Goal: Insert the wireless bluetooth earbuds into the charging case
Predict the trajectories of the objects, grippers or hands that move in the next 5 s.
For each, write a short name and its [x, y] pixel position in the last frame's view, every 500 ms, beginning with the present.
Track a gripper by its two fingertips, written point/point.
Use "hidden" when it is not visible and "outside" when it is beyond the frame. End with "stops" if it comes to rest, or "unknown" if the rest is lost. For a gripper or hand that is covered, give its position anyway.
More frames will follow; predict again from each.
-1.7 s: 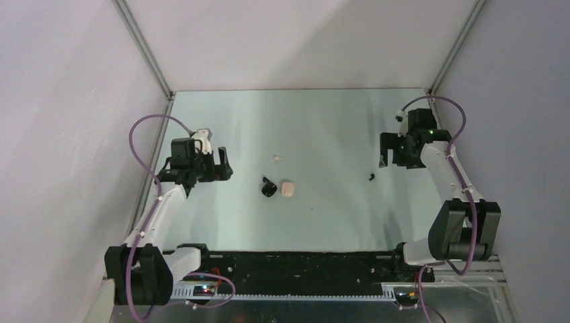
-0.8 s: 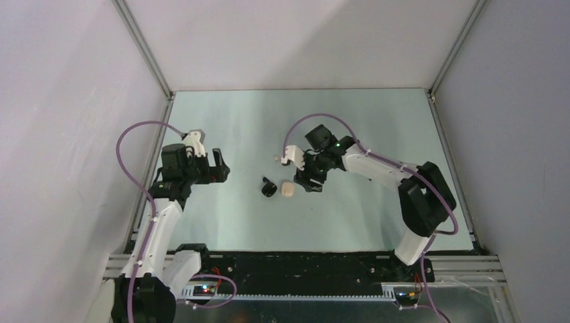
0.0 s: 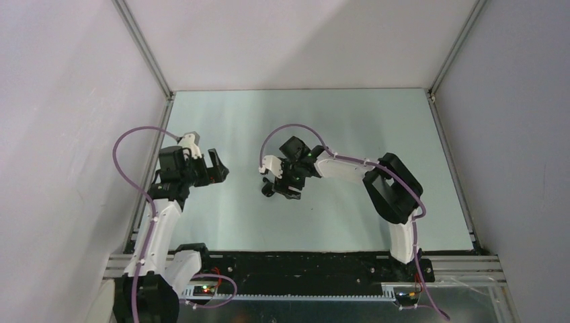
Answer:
beige charging case: hidden hidden [292, 161] [293, 161] [291, 167] [290, 171] [289, 167] [284, 162] stops
robot's left gripper: [205, 174]/[227, 170] [207, 176]/[228, 172] [224, 158]/[242, 171] [268, 144]/[270, 165] [284, 157]/[282, 172] [290, 171]/[289, 173] [286, 169]/[286, 169] [280, 162]/[280, 162] stops
robot's right gripper: [288, 197]/[290, 180] [287, 197]/[288, 186] [293, 165]/[294, 157] [295, 172]/[292, 165] [294, 175]/[291, 167] [294, 176]/[291, 169] [296, 167]/[295, 155] [297, 183]/[296, 164] [287, 163]/[289, 146] [284, 165]/[284, 161] [283, 165]/[284, 160]

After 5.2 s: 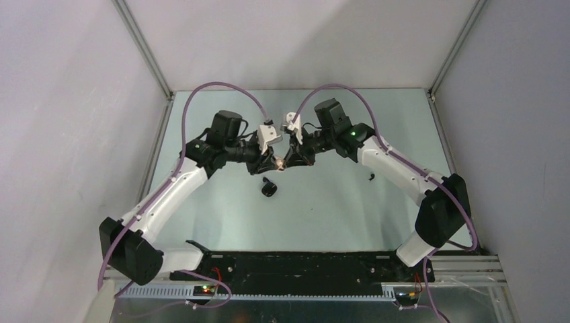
beige charging case: [280, 164] [298, 122] [296, 105] [294, 101] [295, 110] [292, 127] [288, 141] [285, 151] [282, 149] stops
robot's left gripper: [276, 161]/[278, 166] [265, 114]/[276, 124] [286, 110]/[291, 113] [294, 109]/[295, 111] [294, 114]/[294, 114] [288, 141]/[288, 141] [283, 154]/[283, 154] [281, 158]/[282, 158] [280, 153]/[283, 162] [284, 149]/[285, 153] [284, 149]/[285, 152]
robot's right gripper: [284, 162]/[284, 162] [306, 123]/[306, 123] [302, 101]/[302, 101] [300, 102]/[300, 102] [297, 115]/[303, 110] [308, 138]/[312, 128] [296, 154]/[297, 140] [288, 158]/[288, 153] [287, 151]/[287, 148] stops

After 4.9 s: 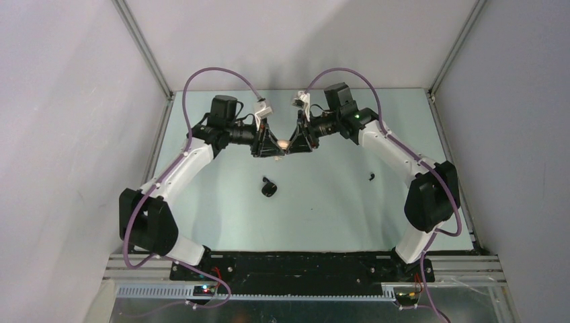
beige charging case: [282, 145] [283, 145] [284, 145] [285, 145] [284, 145] [284, 145] [283, 145] [283, 146] [283, 149] [283, 155] [282, 157]
robot's left gripper: [284, 149]/[285, 152] [284, 148]/[285, 152] [283, 148]/[284, 152] [283, 148]/[285, 152] [283, 148]/[285, 152] [282, 147]/[283, 151] [282, 148]/[284, 152] [281, 147]/[283, 152] [274, 147]/[281, 159] stops
robot's right gripper: [286, 151]/[286, 147] [287, 141]/[289, 136] [289, 139]/[291, 134] [293, 137]/[295, 131] [291, 146]/[293, 140] [289, 145]/[292, 138] [289, 142]/[290, 140] [288, 140]/[288, 140] [289, 142]/[289, 142] [287, 148]/[287, 148] [287, 148]/[287, 148]

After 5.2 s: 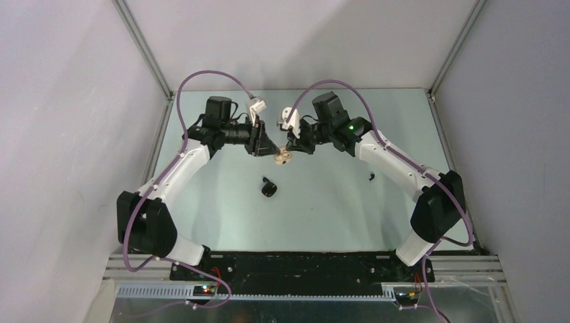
beige charging case: [283, 156] [279, 156] [273, 157] [262, 158] [244, 163] [241, 168] [240, 170] [241, 171] [243, 169] [243, 164] [242, 163]
beige earbud: hidden hidden hidden [277, 158] [277, 158] [277, 158] hidden hidden hidden hidden [305, 176]
robot's left gripper: [277, 148]/[280, 151] [279, 149]/[280, 150] [273, 147]/[274, 148] [254, 151]/[255, 152] [238, 160]/[240, 161] [235, 163]/[236, 164] [234, 166]/[236, 167] [235, 167]/[237, 168] [237, 166]/[239, 167] [237, 159]/[239, 160] [237, 159]/[239, 160]
robot's right gripper: [286, 148]/[286, 148] [287, 147]/[287, 147] [294, 140]/[295, 134] [294, 139]/[294, 131] [288, 152]/[286, 144] [279, 159]/[276, 151] [276, 163]/[274, 158] [279, 163]/[278, 160] [300, 173]/[301, 171] [299, 179]/[305, 172] [310, 170]/[309, 165]

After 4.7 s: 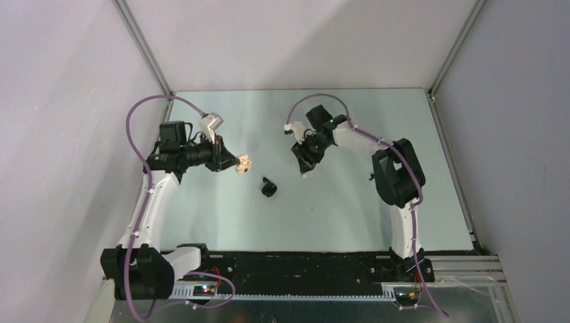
beige charging case: [243, 164] [242, 163] [241, 162] [244, 162] [253, 161] [261, 160] [277, 144] [284, 144] stops
beige earbud: [305, 176] [305, 176] hidden hidden hidden hidden [295, 137] [290, 136] stops
robot's left gripper: [237, 159]/[239, 160] [237, 159]/[238, 159] [236, 158]/[237, 159] [236, 159]/[237, 159] [236, 159]/[237, 160] [253, 157]/[254, 158] [274, 136]/[275, 138] [279, 141]/[280, 142] stops
robot's right gripper: [302, 172]/[307, 165] [304, 172]/[303, 167] [304, 177]/[302, 172] [303, 177]/[302, 173] [303, 177]/[303, 174] [304, 143]/[304, 140] [296, 140]/[296, 137] [288, 134]/[288, 131] [287, 136]/[287, 133] stops

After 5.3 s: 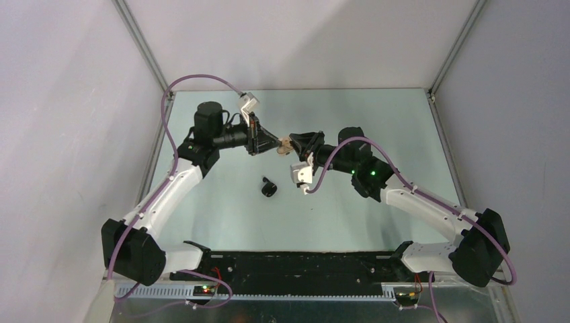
beige charging case: [285, 145] [286, 145] [286, 145] [286, 143] [286, 141] [286, 141] [287, 140] [287, 142] [284, 153] [284, 159] [288, 162]
beige earbud: [289, 139] [289, 139] [289, 139] [288, 137] [288, 136] [288, 136] [290, 137] [290, 137] [286, 149] [288, 156] [292, 160]
robot's left gripper: [280, 141]/[282, 142] [282, 139]/[283, 140] [282, 139]/[283, 140] [282, 137]/[283, 138] [282, 134]/[283, 134] [282, 134]/[283, 135] [282, 133]/[283, 134] [283, 135]/[283, 136] [279, 147]/[279, 149] [280, 152]/[281, 154] [290, 158]/[290, 159]
robot's right gripper: [290, 139]/[289, 136] [290, 141]/[290, 138] [290, 142]/[290, 139] [290, 141]/[289, 139] [290, 140]/[289, 138] [290, 143]/[287, 131] [292, 151]/[288, 133] [294, 154]/[293, 130] [295, 143]/[298, 124] [289, 159]/[290, 146] [302, 147]/[306, 136]

